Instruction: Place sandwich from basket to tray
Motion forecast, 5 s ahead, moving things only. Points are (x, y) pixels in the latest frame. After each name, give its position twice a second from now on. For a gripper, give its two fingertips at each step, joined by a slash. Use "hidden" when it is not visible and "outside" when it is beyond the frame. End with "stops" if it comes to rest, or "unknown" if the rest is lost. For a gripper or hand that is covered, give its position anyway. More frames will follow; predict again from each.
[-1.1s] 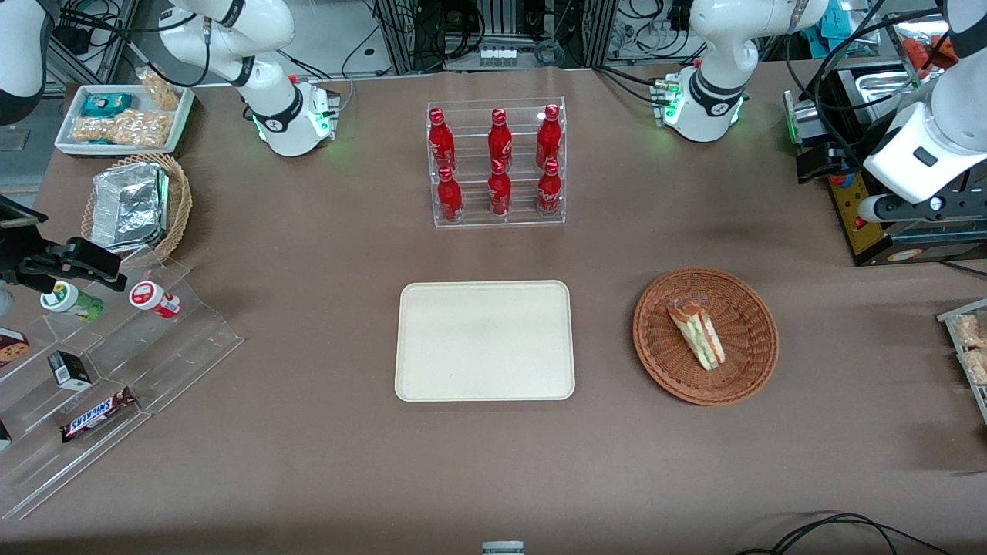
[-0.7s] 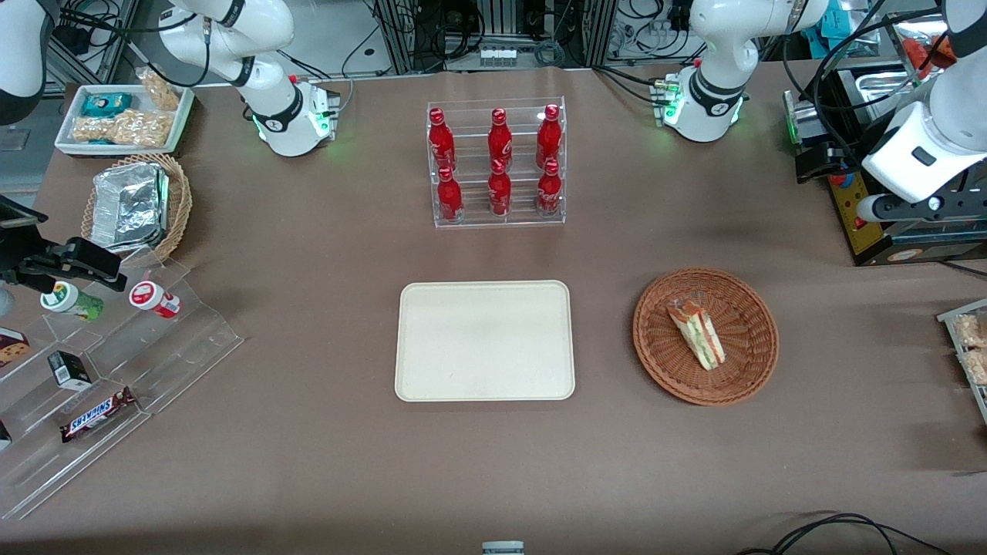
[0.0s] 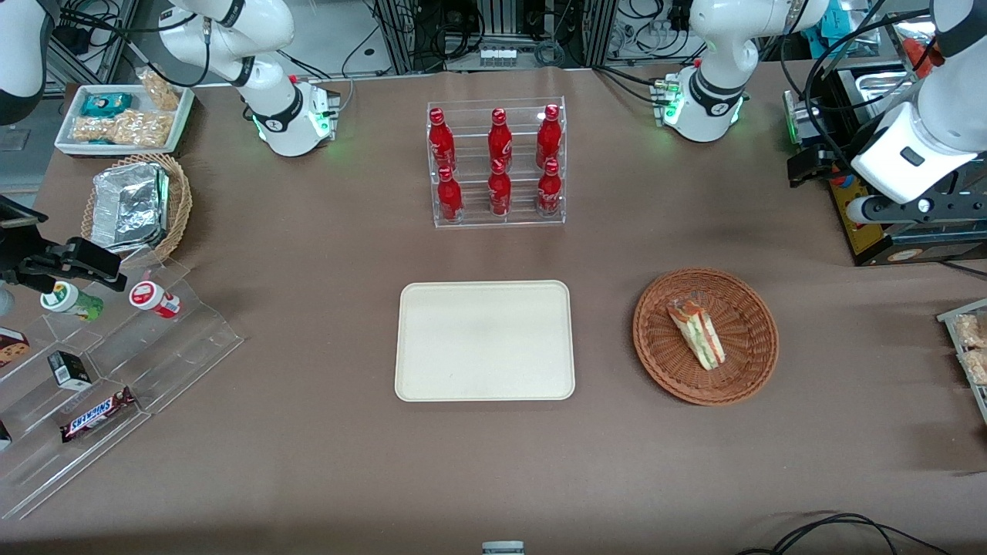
wrapped triangular sandwich: (697, 333) (697, 333) (697, 333) (697, 333) (697, 333) (697, 333) (697, 333) (700, 333) (704, 321) (653, 307) hidden
gripper: (794, 182)/(859, 180) (791, 193)/(854, 191) (782, 237)/(835, 228) (761, 288)/(806, 271) (731, 330)/(767, 307) (711, 341)/(743, 316) (691, 337)/(722, 313) (685, 332)/(714, 310) (697, 321)/(706, 315) (657, 285)/(667, 282) (578, 290)/(586, 290)

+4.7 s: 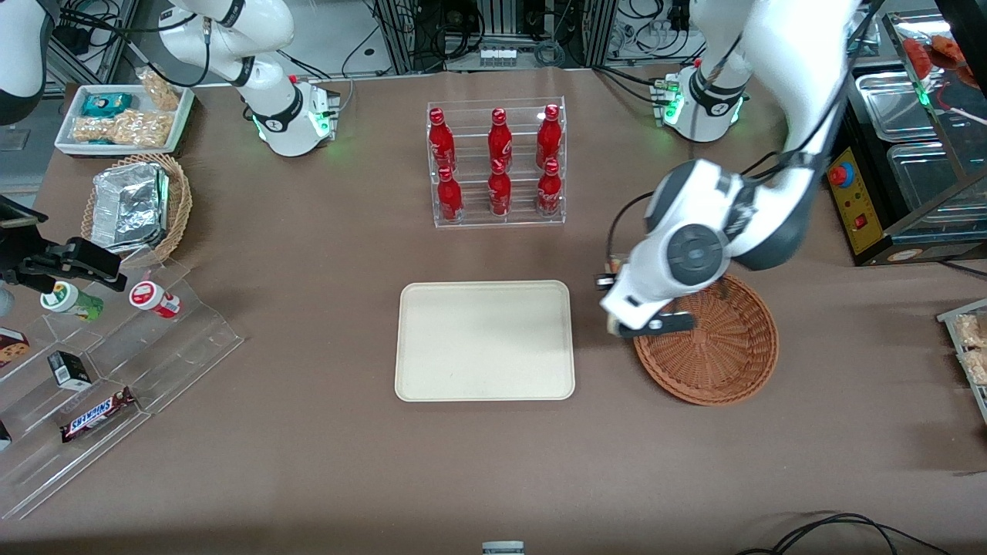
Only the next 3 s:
wrapped triangular sandwich: (618, 302) hidden hidden (500, 338) stops
gripper: (620, 284)/(628, 283) (548, 303)/(555, 304) (498, 317)/(507, 316) (486, 323)/(516, 319) (516, 318)/(562, 307) (668, 264)/(724, 247) (811, 217)/(875, 209)

